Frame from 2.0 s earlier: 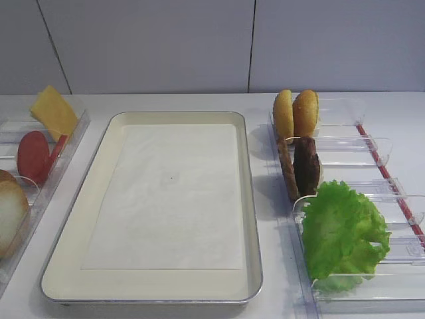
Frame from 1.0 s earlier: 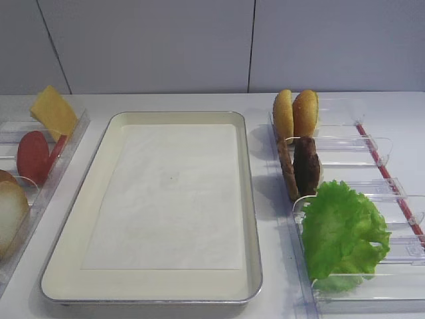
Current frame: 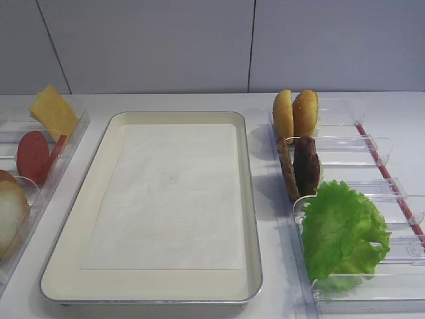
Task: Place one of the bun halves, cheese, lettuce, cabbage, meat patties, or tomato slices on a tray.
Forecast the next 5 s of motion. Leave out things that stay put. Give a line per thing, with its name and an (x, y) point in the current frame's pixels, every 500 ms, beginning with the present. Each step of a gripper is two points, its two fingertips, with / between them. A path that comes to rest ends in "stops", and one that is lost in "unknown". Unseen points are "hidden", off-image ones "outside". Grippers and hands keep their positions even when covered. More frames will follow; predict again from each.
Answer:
bun half with pale cut face: (7, 219) (7, 219) (7, 219) (7, 219) (7, 219) (6, 219) (5, 217) (15, 203) (78, 183) (133, 173) (162, 201)
robot's left gripper: outside outside outside outside/(1, 213) outside outside outside outside (29, 136)/(36, 133) (108, 179)/(114, 177) (143, 202)/(148, 200)

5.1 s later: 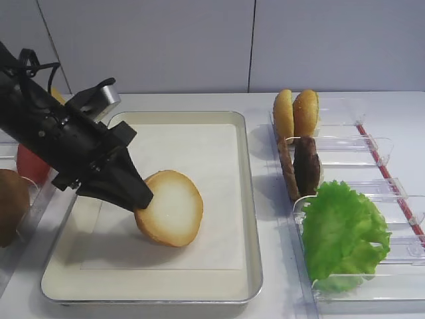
bun half with pale cut face: (169, 208) (169, 213) (169, 213) (168, 212) (163, 213) (157, 223) stops
robot's left gripper: (144, 207)/(149, 204) (145, 212)/(150, 210) (145, 212)/(150, 209) (145, 211)/(150, 208) (132, 217)/(149, 209) (122, 212)/(142, 206) (86, 182)/(109, 180) outside/(25, 163) outside outside outside

